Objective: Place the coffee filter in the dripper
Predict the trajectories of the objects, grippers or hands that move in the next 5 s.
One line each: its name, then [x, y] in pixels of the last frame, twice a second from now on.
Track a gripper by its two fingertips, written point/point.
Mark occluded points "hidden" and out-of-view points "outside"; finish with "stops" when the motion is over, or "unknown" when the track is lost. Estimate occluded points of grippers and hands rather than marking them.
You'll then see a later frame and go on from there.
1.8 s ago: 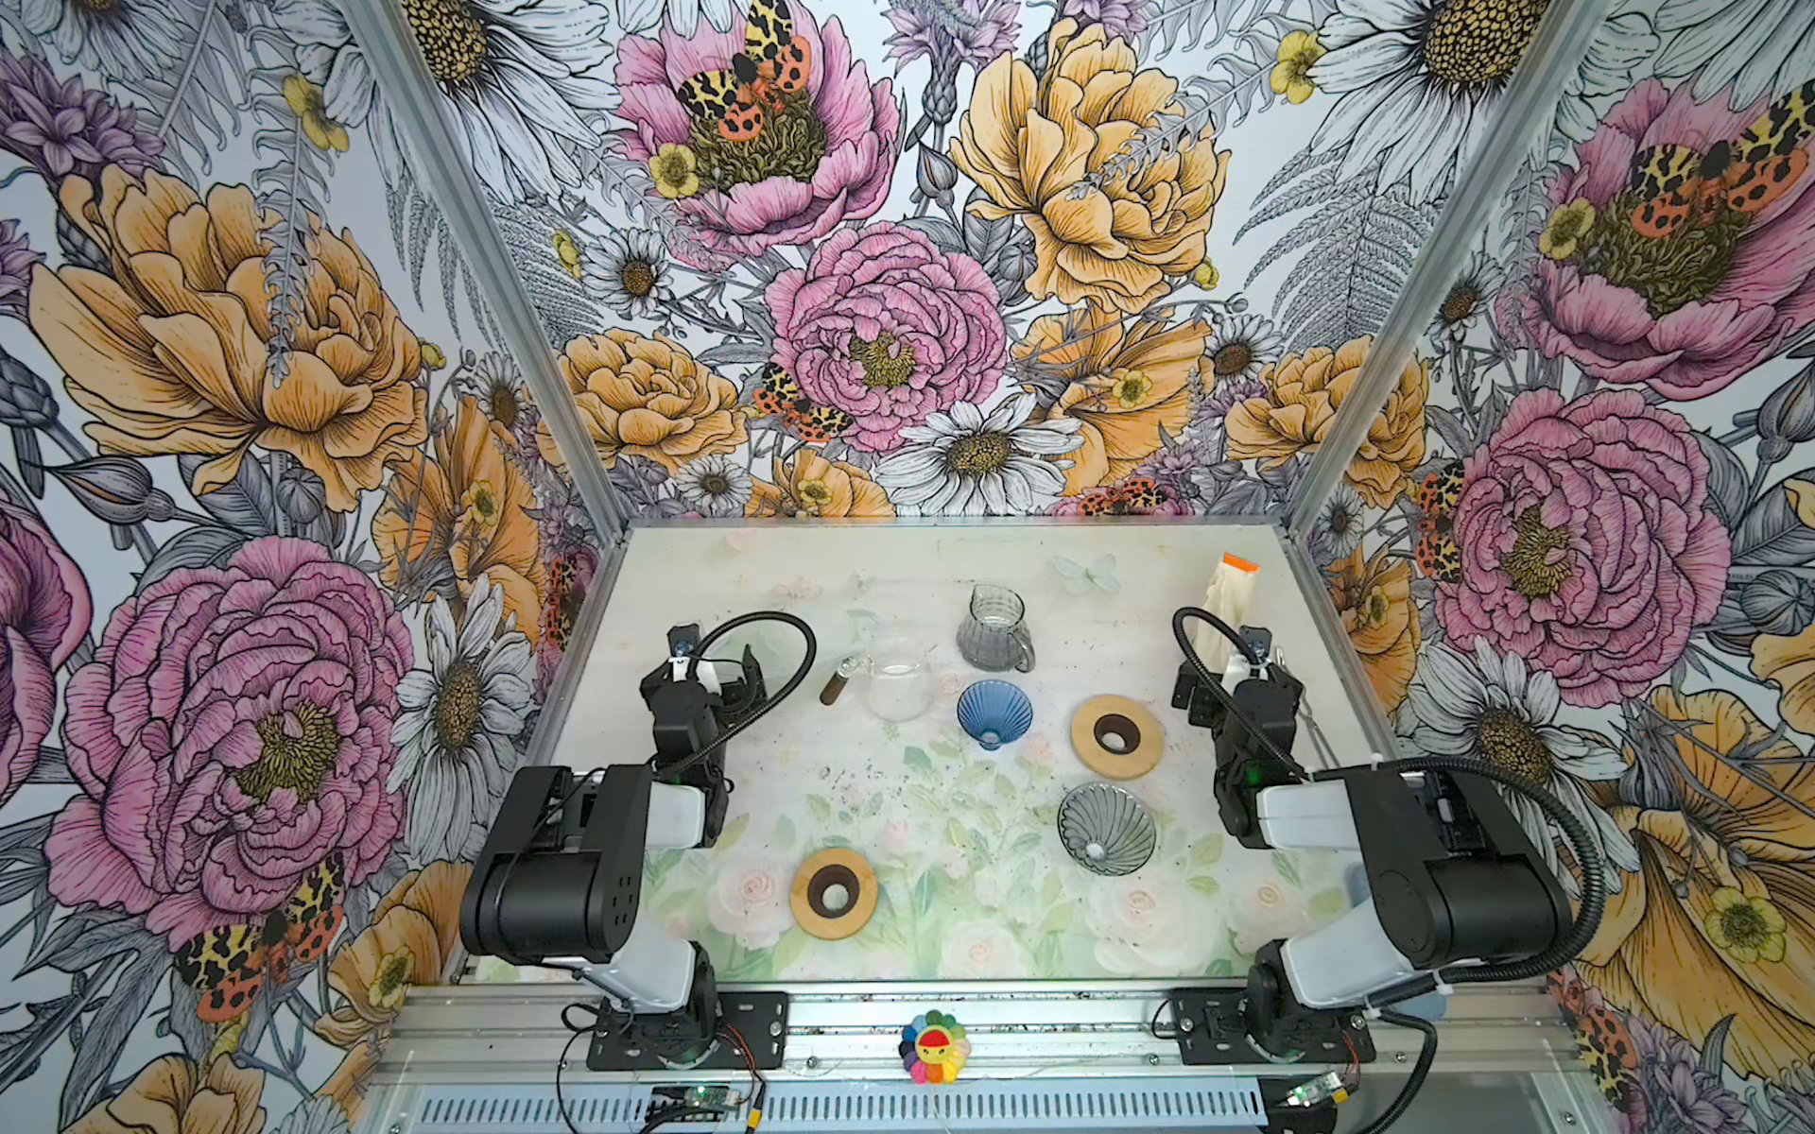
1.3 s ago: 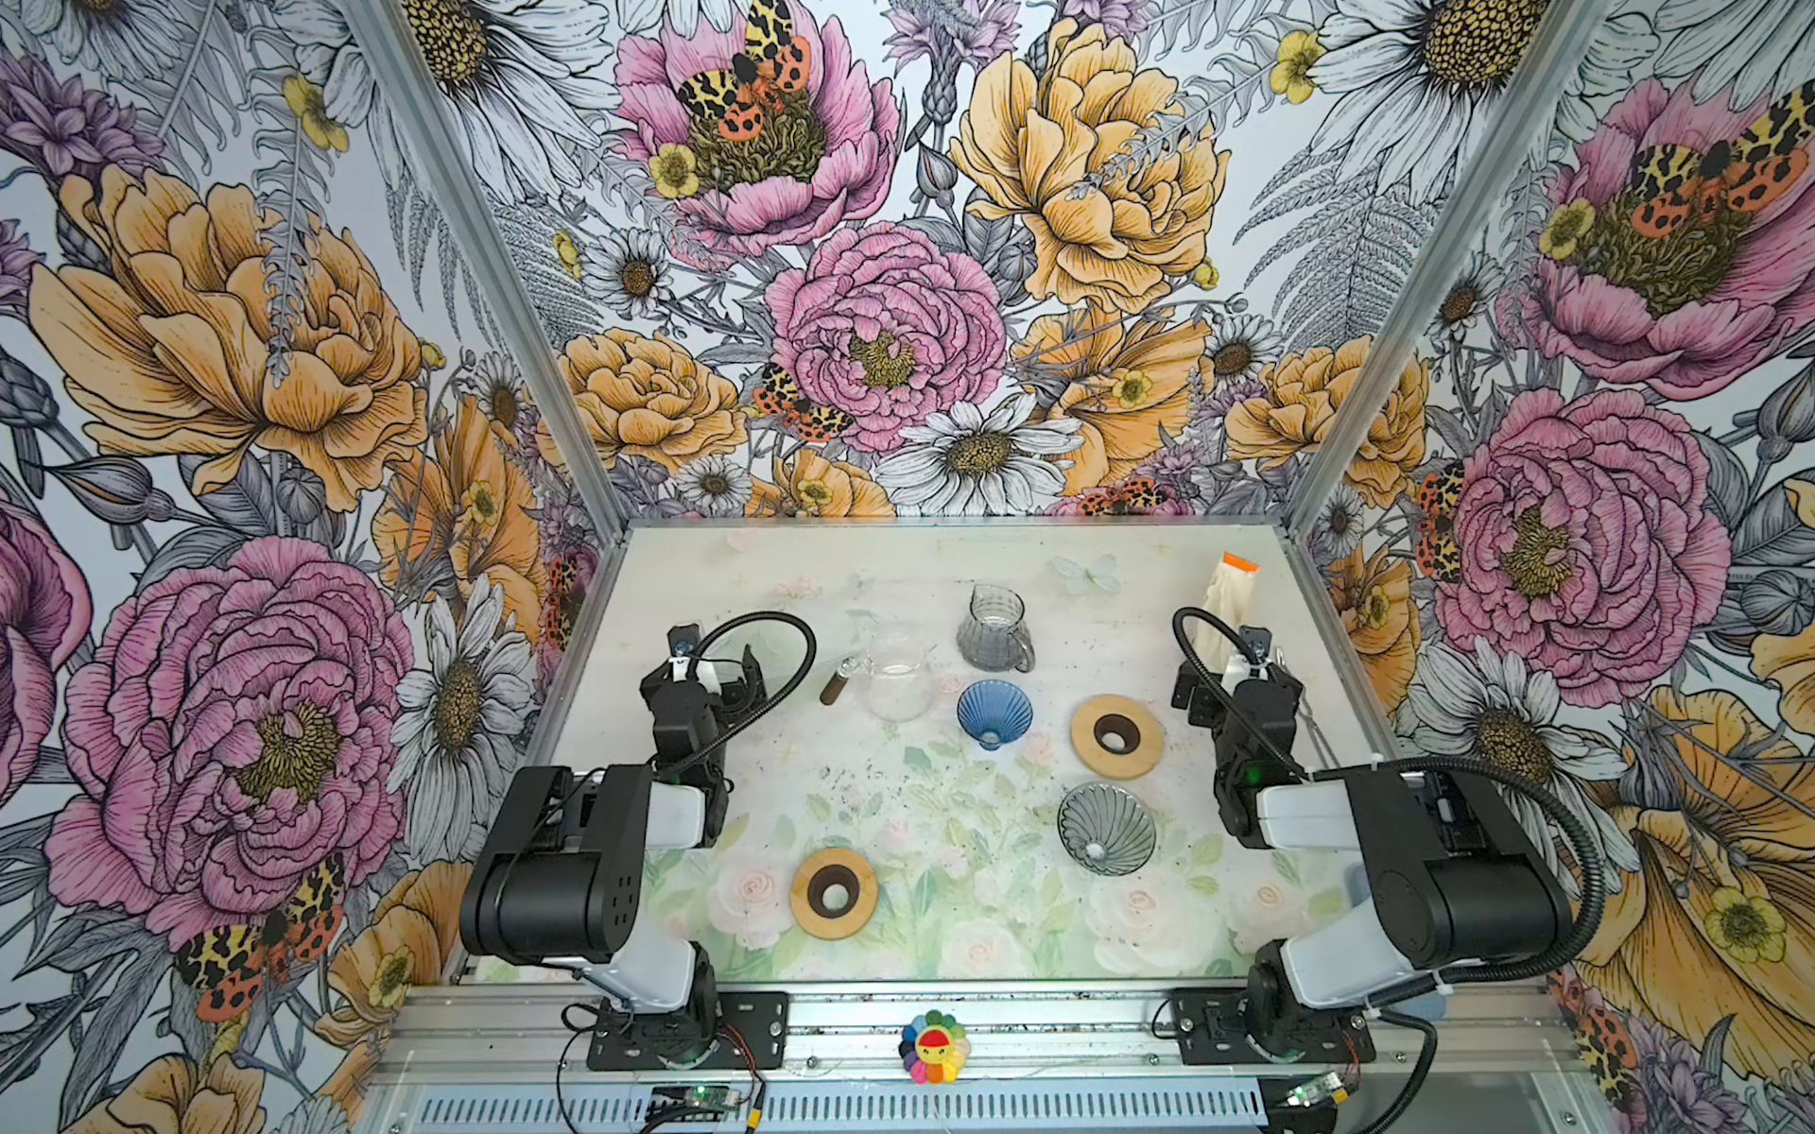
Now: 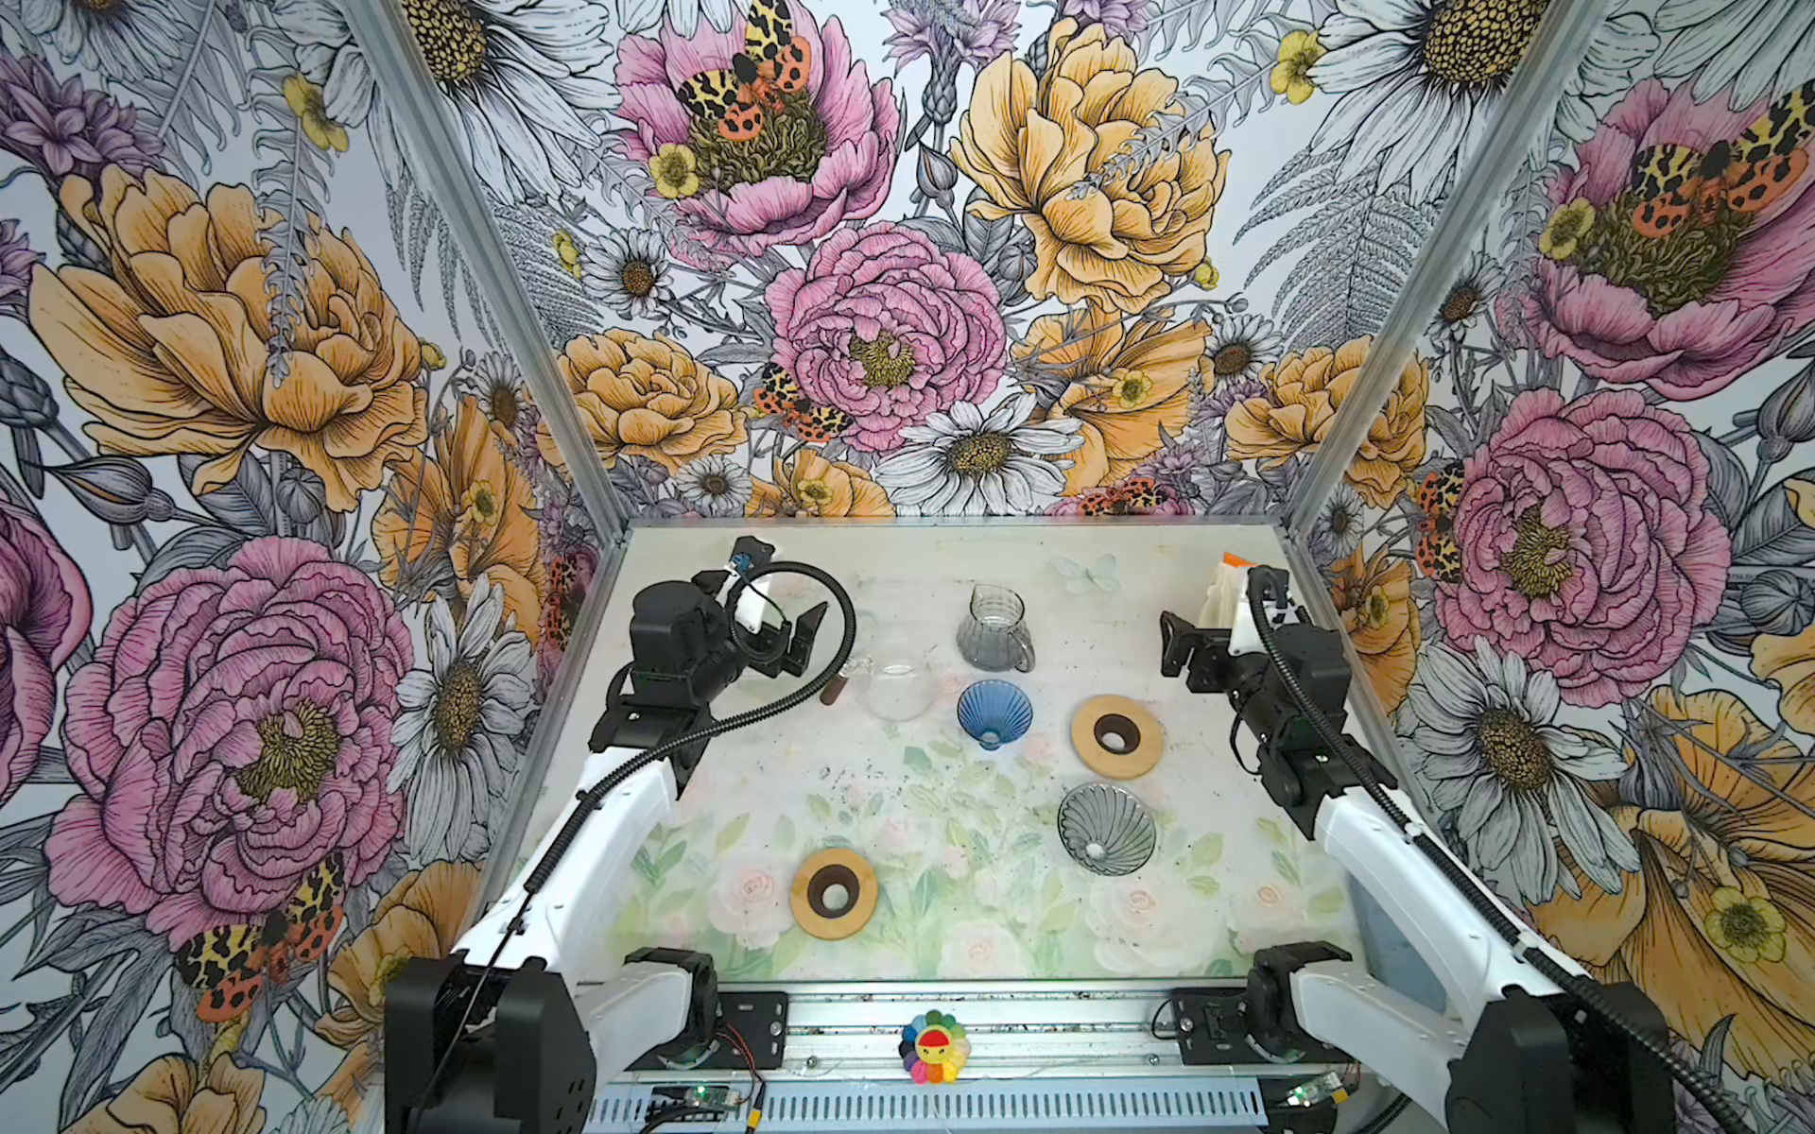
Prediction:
clear glass carafe with brown handle: [890, 680] [890, 680] [890, 680] [890, 680] [890, 680] [890, 680] [890, 680] [890, 680] [886, 692] [878, 715] [869, 741]
robot's left gripper: [755, 574]/[825, 607] [811, 642]/[855, 695] [823, 653]/[857, 702] [835, 657]/[855, 692] [837, 666]/[852, 693] [842, 673]/[852, 692] [843, 681]/[850, 695] [841, 682]/[848, 695] [840, 691]/[847, 703] [831, 721]/[839, 734] [824, 739]/[834, 754]
robot's right gripper: [1164, 616]/[1239, 617] [1094, 665]/[1159, 651] [1065, 694]/[1127, 670] stops

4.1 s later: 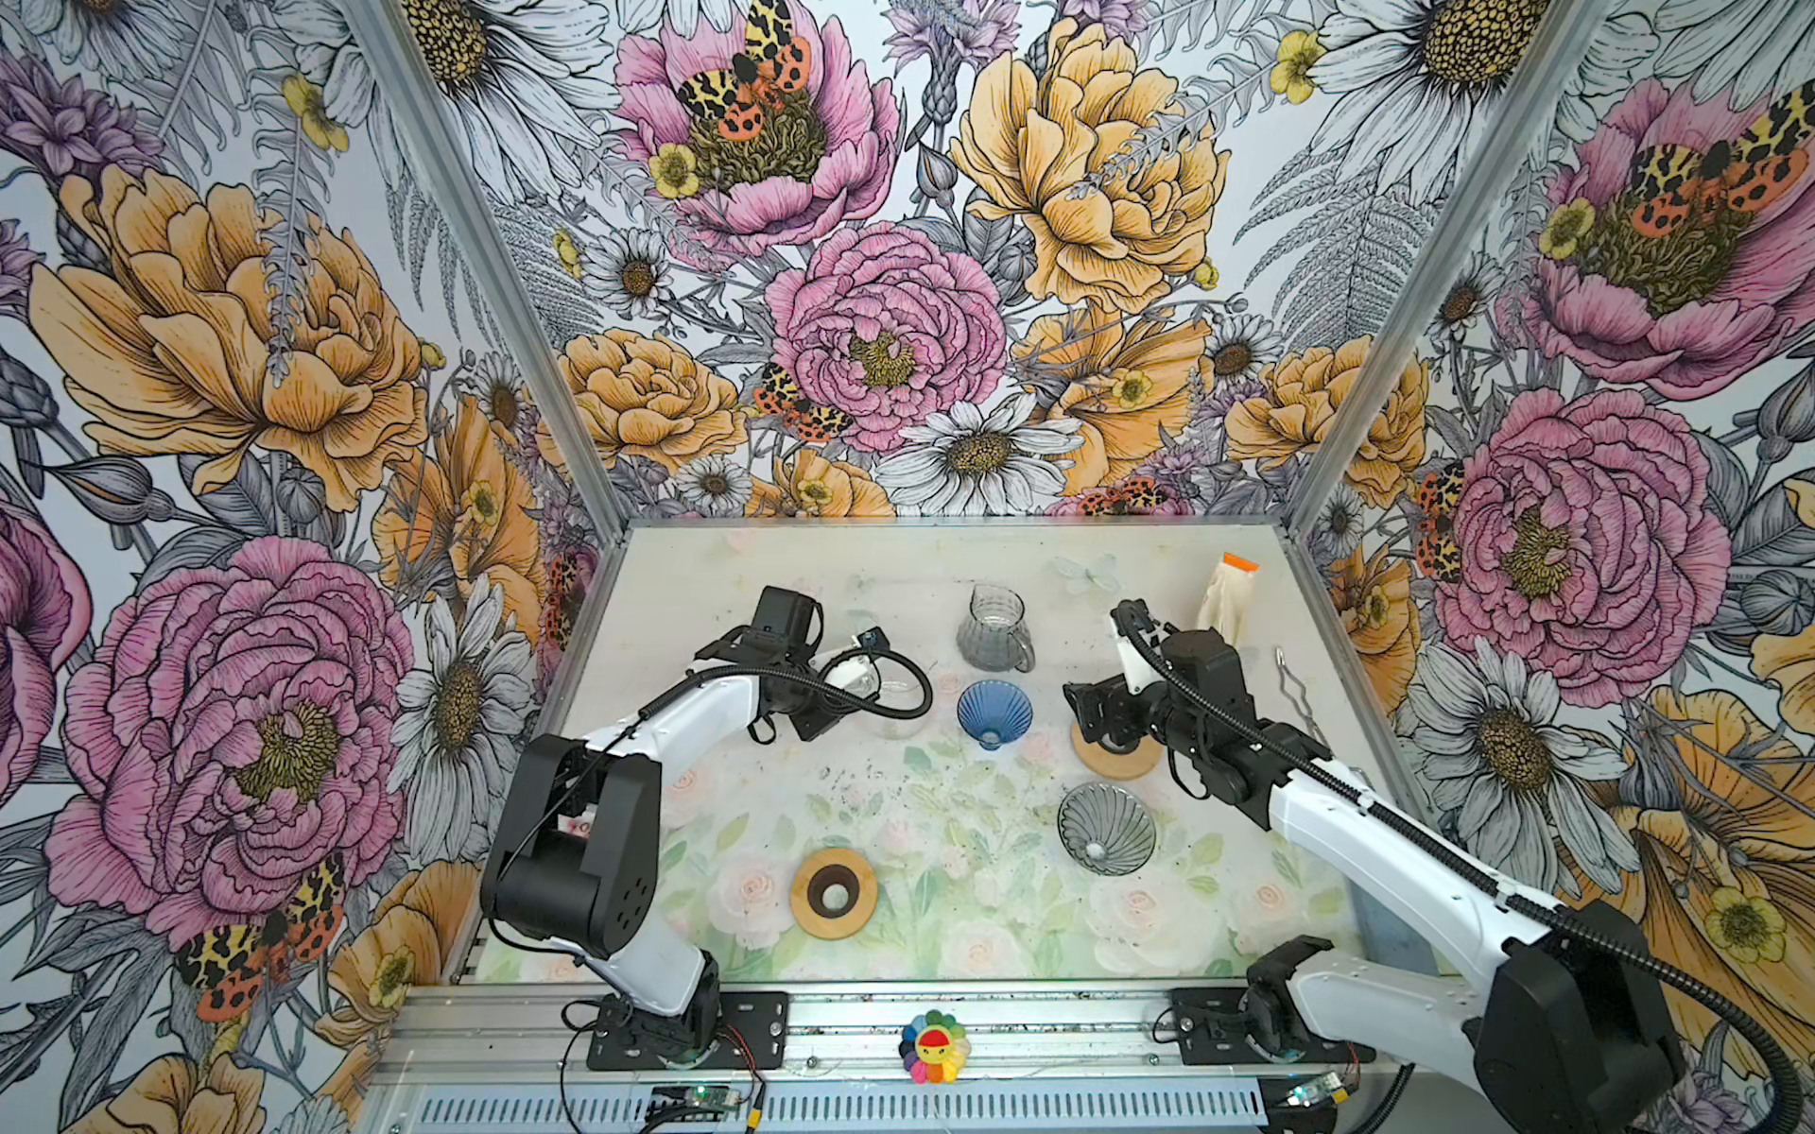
clear glass carafe with brown handle: [885, 695] [876, 720] [868, 746] stops
wooden ring holder: [834, 893] [834, 893] [834, 893] [834, 893] [834, 893] [834, 893] [834, 893] [834, 893] [837, 885] [852, 875] [876, 869]
robot's left gripper: [839, 695]/[846, 708] [829, 727]/[837, 740] [823, 739]/[833, 755] [816, 732]/[837, 759] [773, 666]/[824, 703] [743, 687]/[809, 695] [778, 780]/[830, 761] [776, 877]/[812, 852] [787, 898]/[809, 882] [812, 889]/[825, 880] [842, 880]/[856, 872]
robot's right gripper: [1065, 690]/[1131, 664] [1064, 691]/[1129, 664] [1064, 691]/[1129, 664] [1064, 689]/[1129, 662] [1058, 692]/[1122, 663] [1043, 709]/[1105, 673] [1022, 738]/[1074, 694] [962, 812]/[1002, 772] [923, 847]/[958, 813] [904, 847]/[939, 815] [902, 862]/[935, 842]

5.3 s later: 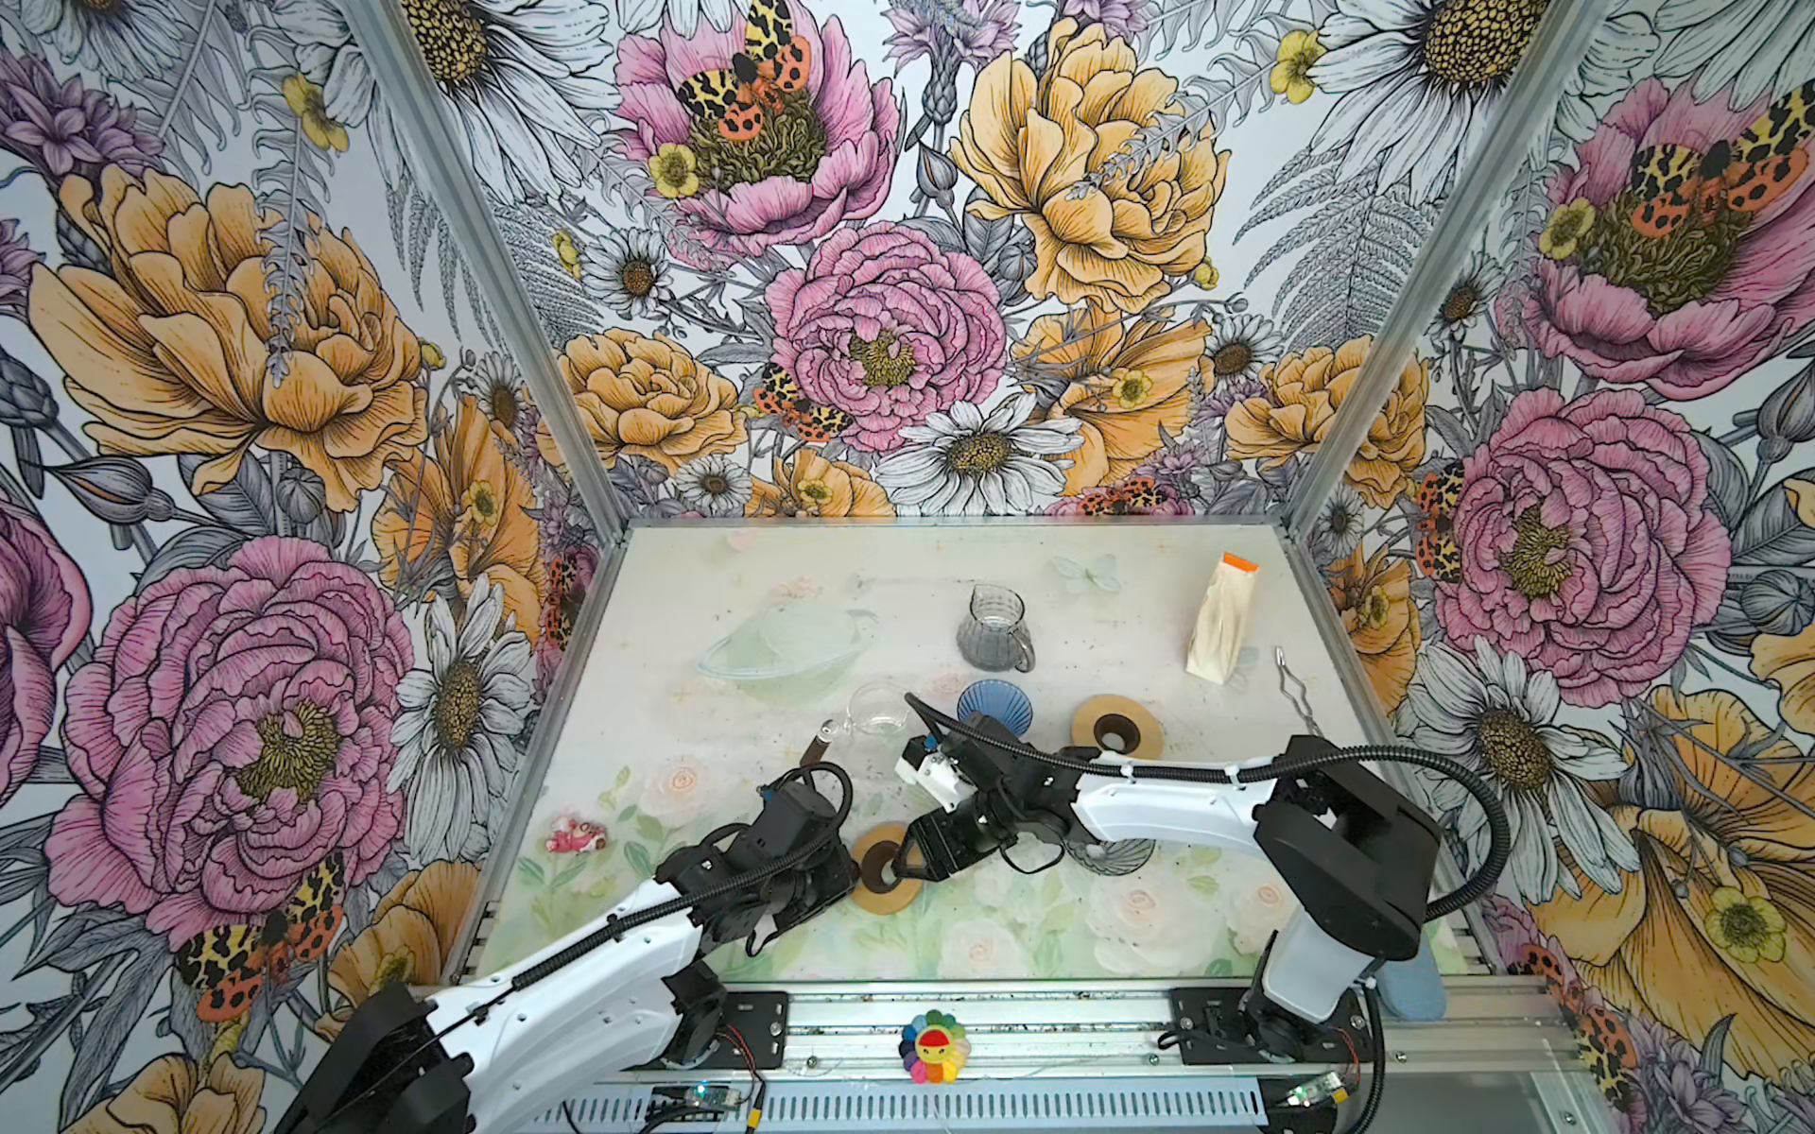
wooden ring holder: [885, 868] [887, 865] [884, 861] [879, 852] [880, 800] [885, 689] [879, 678] [874, 680] stops
robot's left gripper: [846, 881]/[858, 873] [848, 883]/[861, 875] [850, 879]/[864, 871] [848, 852]/[864, 844] [802, 796]/[836, 780] [777, 747]/[840, 730] stops
robot's right gripper: [896, 869]/[926, 854] [905, 865]/[920, 859] [901, 849]/[909, 846] [897, 837]/[903, 834] [903, 785]/[908, 783] [911, 682]/[916, 681] [901, 668]/[906, 670] [901, 669]/[905, 672] [902, 673]/[906, 676] [902, 681]/[906, 684] [909, 682]/[916, 689]

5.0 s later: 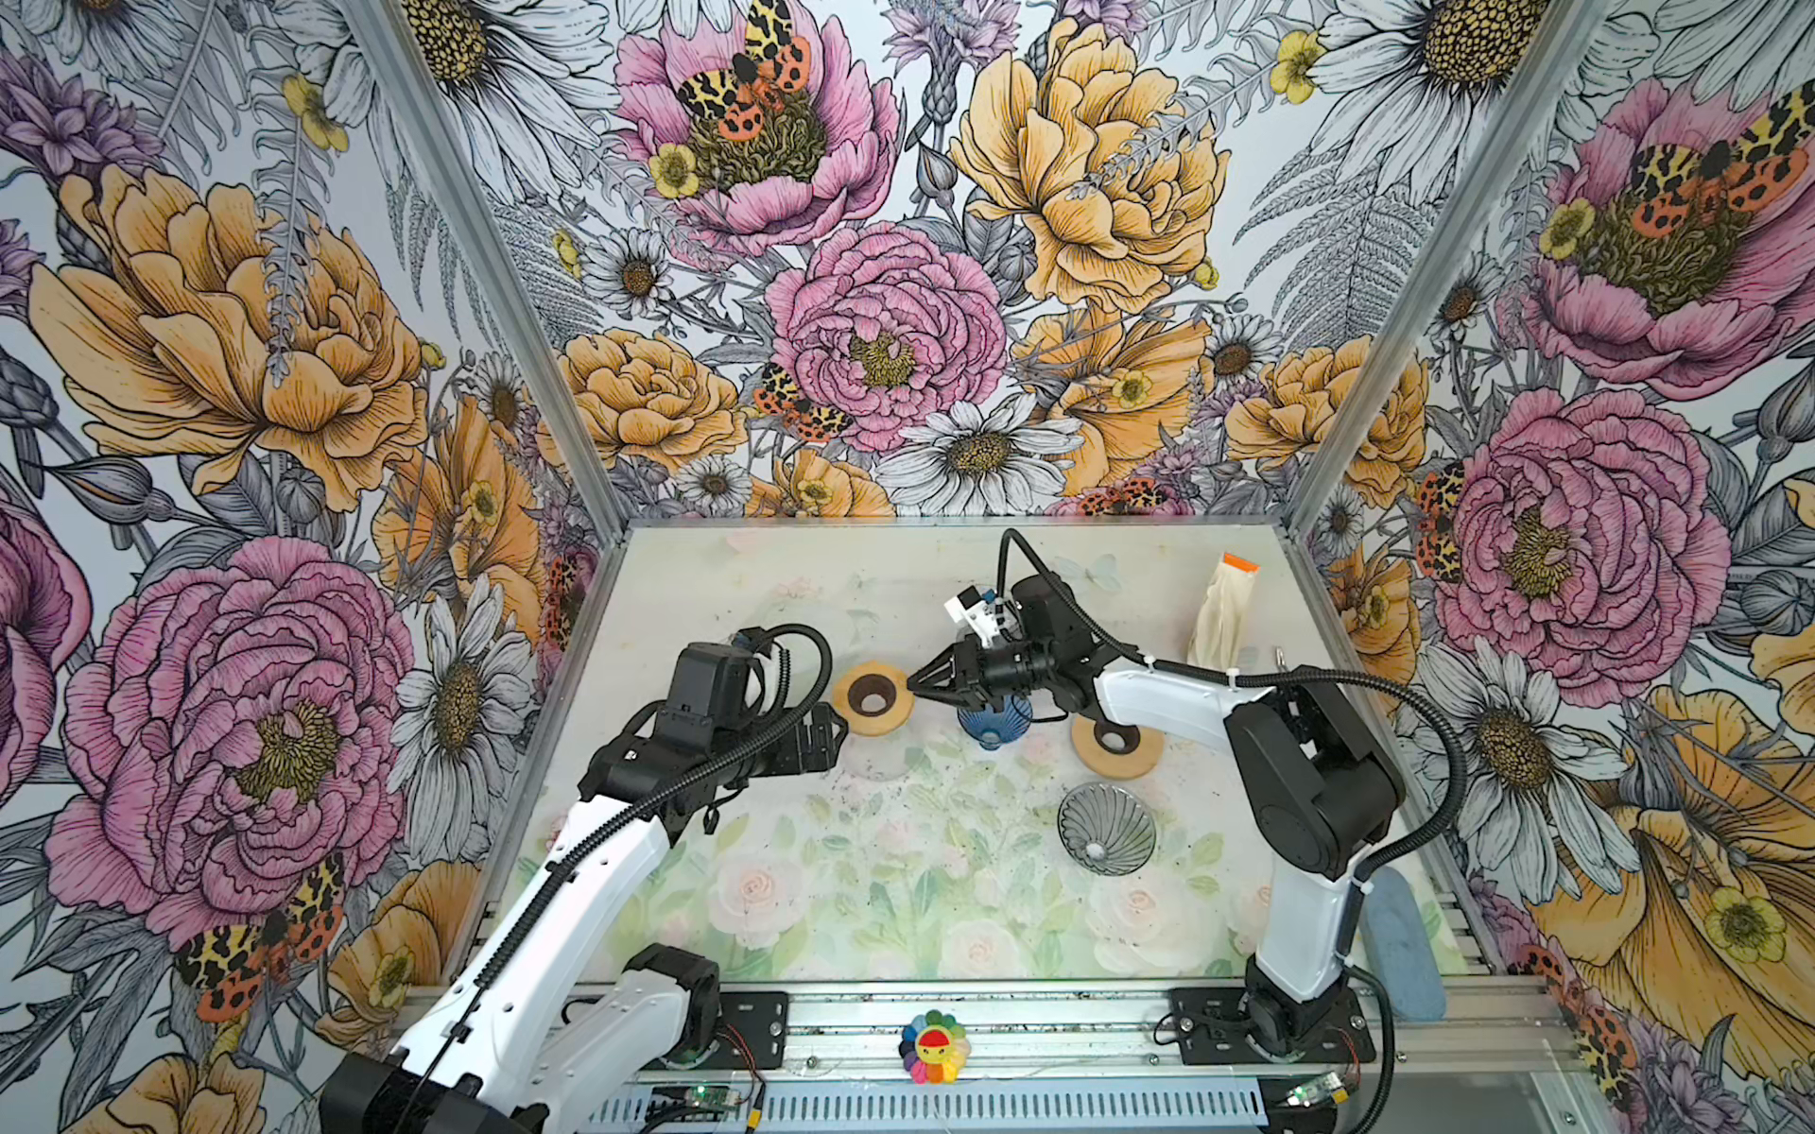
robot's left gripper: [775, 735]/[844, 728] [776, 733]/[845, 727] [777, 674]/[849, 682] [764, 645]/[839, 670] [809, 672]/[875, 710] [837, 702]/[897, 746] [837, 704]/[897, 748] [839, 706]/[898, 750] [845, 708]/[904, 753] [841, 703]/[901, 749] [825, 684]/[891, 728]
robot's right gripper: [909, 682]/[916, 689] [917, 678]/[926, 685] [944, 659]/[961, 664] [1004, 666]/[1033, 666] [1015, 690]/[1047, 689] [1011, 710]/[1041, 708] [1009, 718]/[1032, 716] [1012, 718]/[1023, 717] [1015, 716]/[1019, 716] [1017, 700]/[1020, 700] [996, 680]/[1000, 680]

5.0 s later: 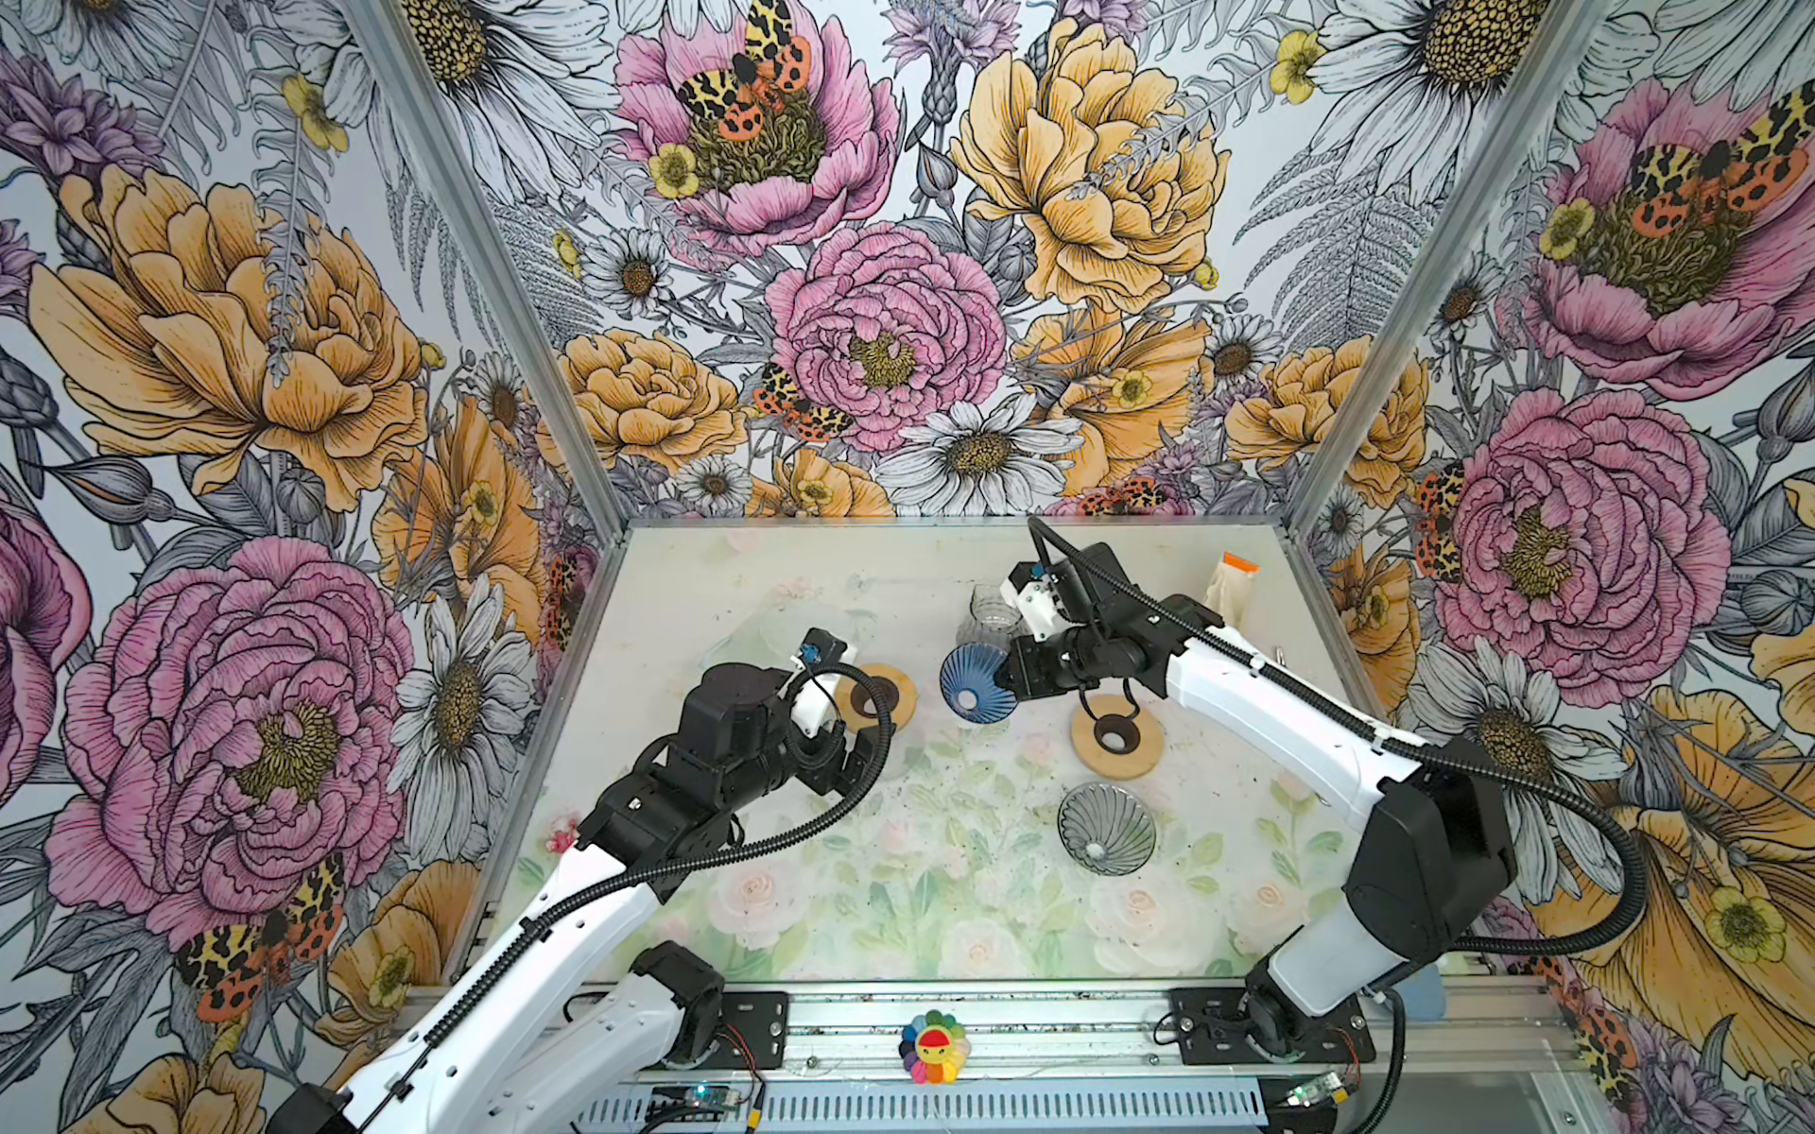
blue ribbed glass dripper: [978, 683] [910, 658] [897, 668] [885, 678] [888, 685] stops
robot's left gripper: [825, 684]/[891, 728] [793, 669]/[864, 704] [773, 664]/[846, 695] [781, 657]/[854, 679] [791, 657]/[862, 674] [796, 659]/[866, 675] [804, 654]/[873, 667] [801, 645]/[870, 652] [822, 673]/[872, 672] [834, 681]/[869, 679] [843, 680]/[867, 678]
robot's right gripper: [996, 680]/[1000, 680] [929, 651]/[932, 650] [905, 663]/[908, 662] [901, 676]/[904, 676] [911, 682]/[914, 681] [917, 686]/[921, 684] [907, 662]/[920, 657] [953, 650]/[965, 645] [941, 664]/[953, 659] [925, 672]/[937, 667] [925, 671]/[934, 667]

